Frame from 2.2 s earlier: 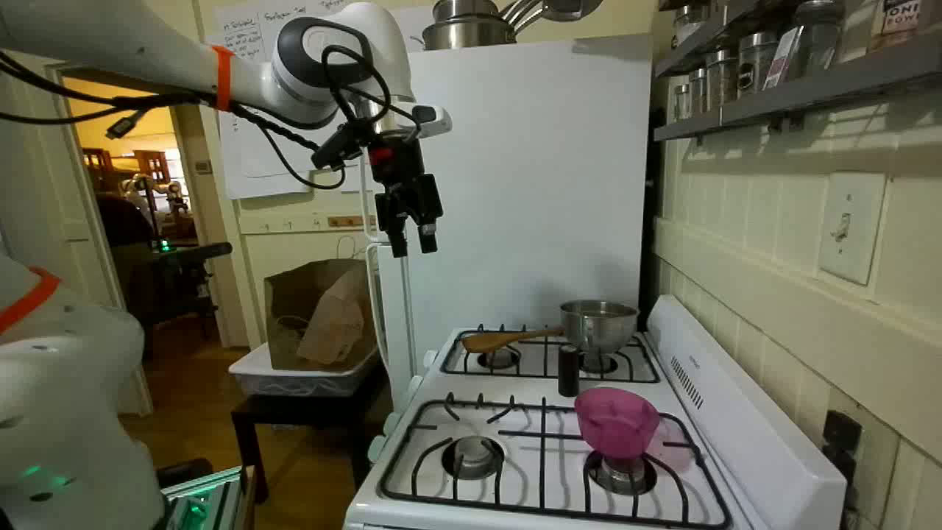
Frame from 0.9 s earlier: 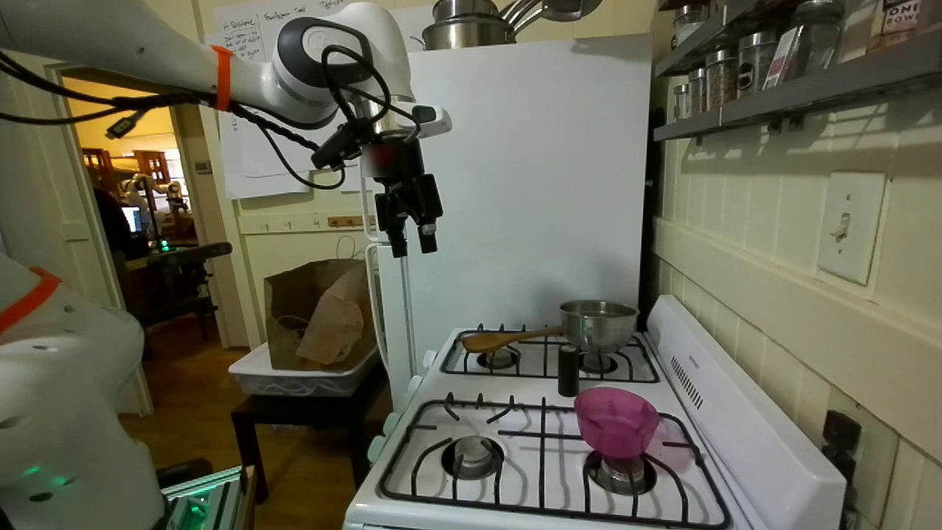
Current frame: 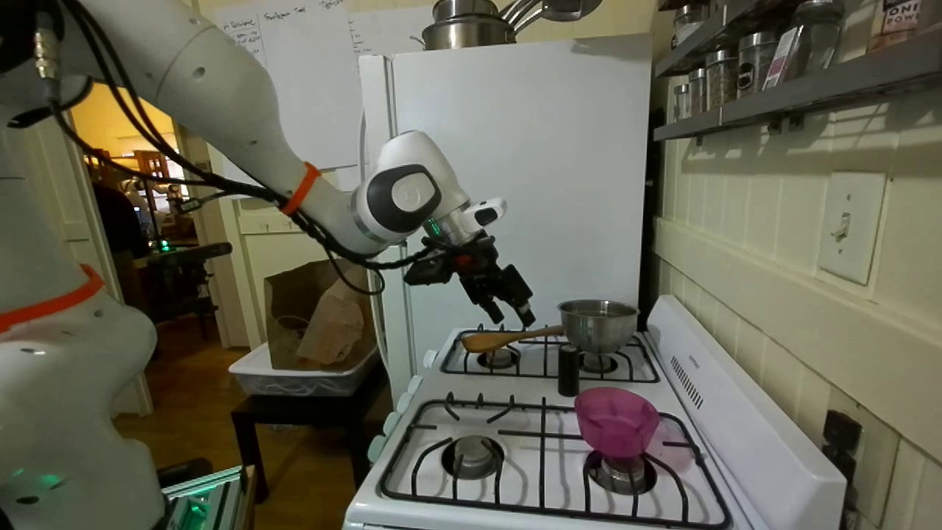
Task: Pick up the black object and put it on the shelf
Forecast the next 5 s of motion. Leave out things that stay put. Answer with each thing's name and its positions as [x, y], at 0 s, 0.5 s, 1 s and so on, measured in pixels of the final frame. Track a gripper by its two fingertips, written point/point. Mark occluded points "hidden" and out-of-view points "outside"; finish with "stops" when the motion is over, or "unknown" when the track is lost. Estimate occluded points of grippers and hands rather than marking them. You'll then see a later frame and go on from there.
gripper: [530, 323]/[500, 322] [540, 330]/[510, 329] [549, 311]/[517, 308] [571, 317]/[538, 304] [558, 363]/[530, 343] [552, 380]/[526, 358] [552, 380]/[526, 358] [552, 380]/[526, 358] [553, 380]/[527, 358] [565, 383]/[539, 360] [564, 385]/[539, 362]

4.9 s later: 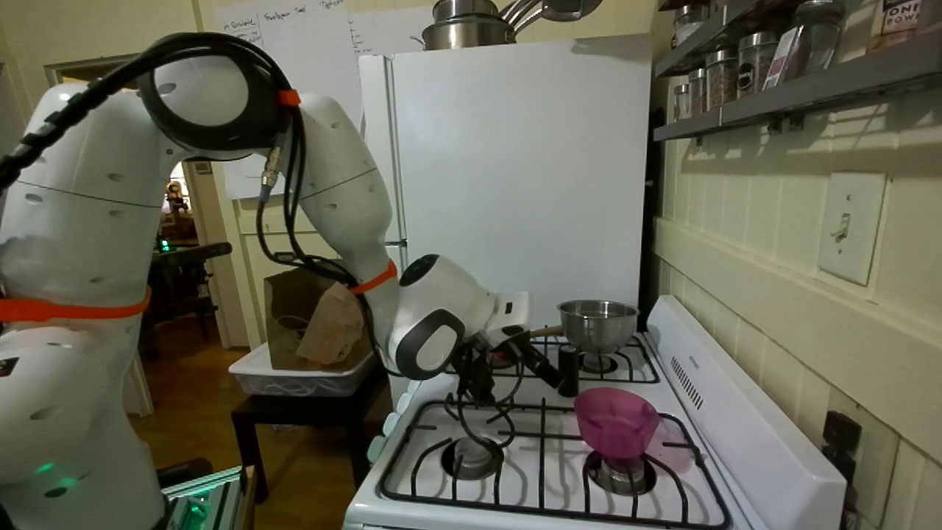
black cylindrical shaker: [568, 371] [568, 371] [568, 371] [568, 371] [569, 371] [564, 363] [544, 338] [540, 324] [562, 316] [582, 305] [594, 273]
gripper: [564, 383]/[538, 361] [569, 391]/[543, 370] [576, 386]/[552, 369] [580, 384]/[554, 368] [579, 382]/[564, 373] [576, 376]/[563, 369] [544, 344]/[533, 336] [553, 348]/[541, 337] [588, 358]/[575, 345] [592, 325]/[579, 316] [612, 295]/[596, 290]

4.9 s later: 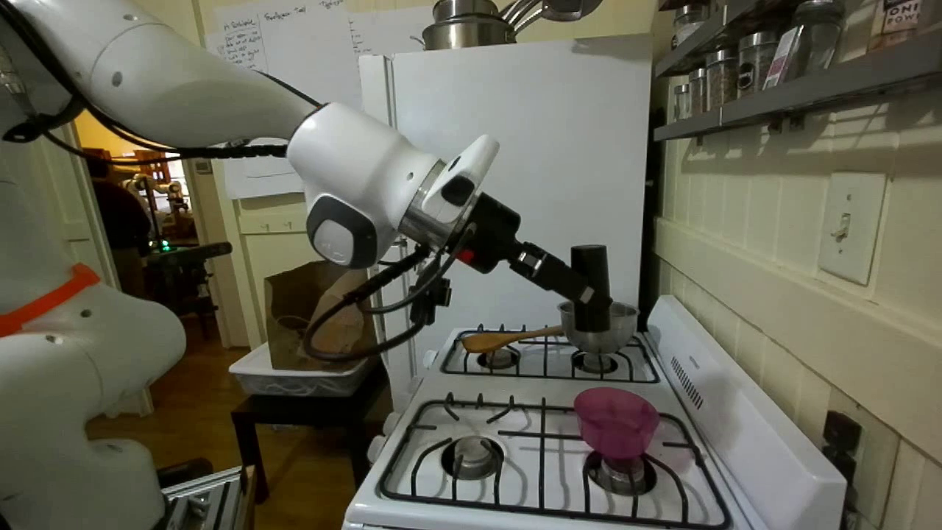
black cylindrical shaker: [590, 289] [621, 168] [672, 65] [720, 36] [731, 31] [750, 19] [771, 15] [797, 15] [808, 20] stops
gripper: [605, 307]/[591, 300] [641, 185]/[622, 193] [698, 65]/[674, 87] [755, 41]/[723, 67] [761, 33]/[728, 60] [779, 13]/[744, 49] [807, 3]/[770, 46] [831, 1]/[793, 46] [840, 15]/[801, 57] [849, 23]/[809, 60] [849, 27]/[808, 58]

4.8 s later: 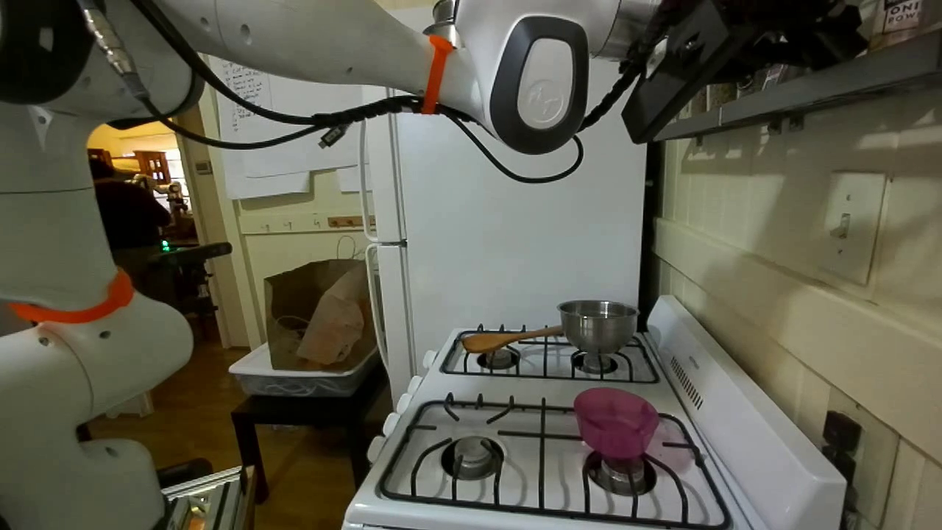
black cylindrical shaker: [818, 24] [805, 29] stops
gripper: [852, 21]/[811, 56] [835, 42]/[795, 68] [840, 37]/[798, 57] [831, 41]/[792, 56] [838, 57]/[801, 68] [843, 57]/[803, 68] [844, 39]/[772, 63] [808, 30]/[741, 56] [791, 27]/[731, 54] [769, 50]/[747, 58] [787, 39]/[786, 39]

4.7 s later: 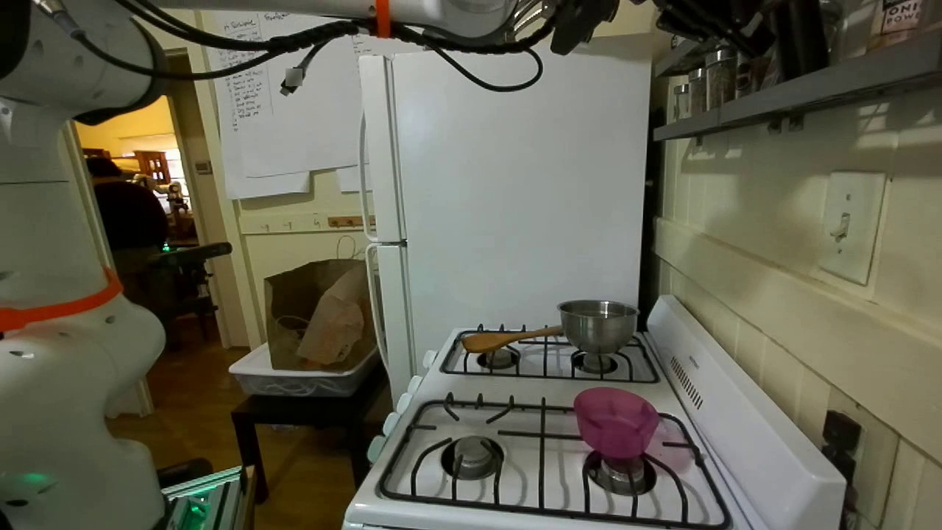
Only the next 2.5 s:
black cylindrical shaker: [799, 29] [808, 28] [817, 26] stops
gripper: [771, 46]/[762, 49] [796, 38]/[796, 38] [796, 47]/[795, 48] [698, 68]/[695, 68] [568, 82]/[547, 78] [500, 114]/[478, 96]

